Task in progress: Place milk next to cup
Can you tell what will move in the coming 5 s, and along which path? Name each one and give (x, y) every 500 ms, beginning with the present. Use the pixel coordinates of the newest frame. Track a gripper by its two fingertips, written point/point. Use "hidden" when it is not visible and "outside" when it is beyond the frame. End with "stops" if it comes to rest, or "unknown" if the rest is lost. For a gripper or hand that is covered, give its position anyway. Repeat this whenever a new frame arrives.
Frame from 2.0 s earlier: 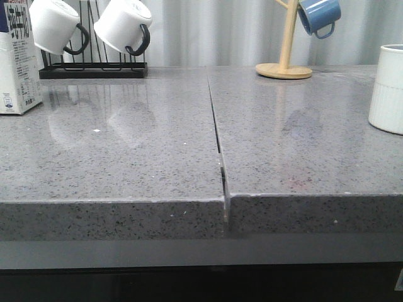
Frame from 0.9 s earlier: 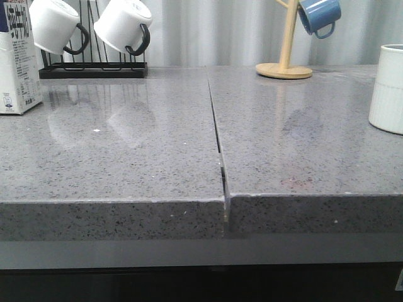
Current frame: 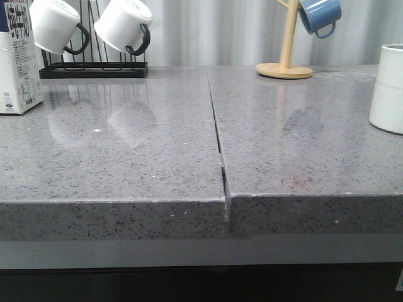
white HOME mug: (394, 89) (394, 89) (395, 89) (401, 82) (315, 54) (246, 67) (225, 84) (226, 87) stops
robot's right gripper: outside outside outside outside (366, 61)/(369, 62) (259, 79)/(261, 79) (252, 94)/(254, 94) (247, 92)/(270, 92) (304, 78)/(327, 78) outside outside

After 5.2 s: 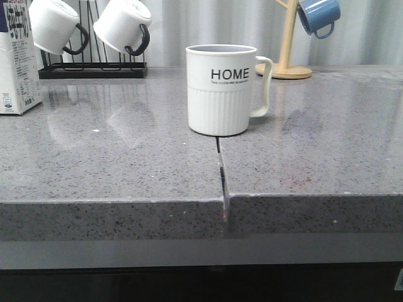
blue and white milk carton: (15, 57) (15, 57) (15, 57) (15, 57) (15, 57) (15, 57) (15, 57) (16, 52) (39, 45) (92, 47) (146, 49)
robot's left gripper: outside outside outside outside outside outside outside/(4, 21) outside/(9, 21) outside outside outside

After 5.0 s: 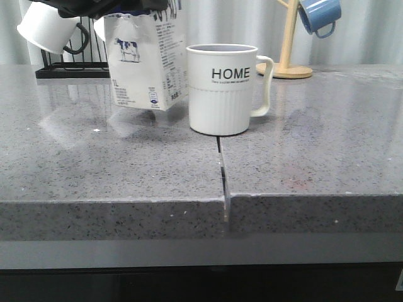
blue and white milk carton: (146, 49) (149, 53) (152, 62) stops
robot's left gripper: outside (135, 9)/(166, 1) (129, 14)/(174, 2) outside outside stops

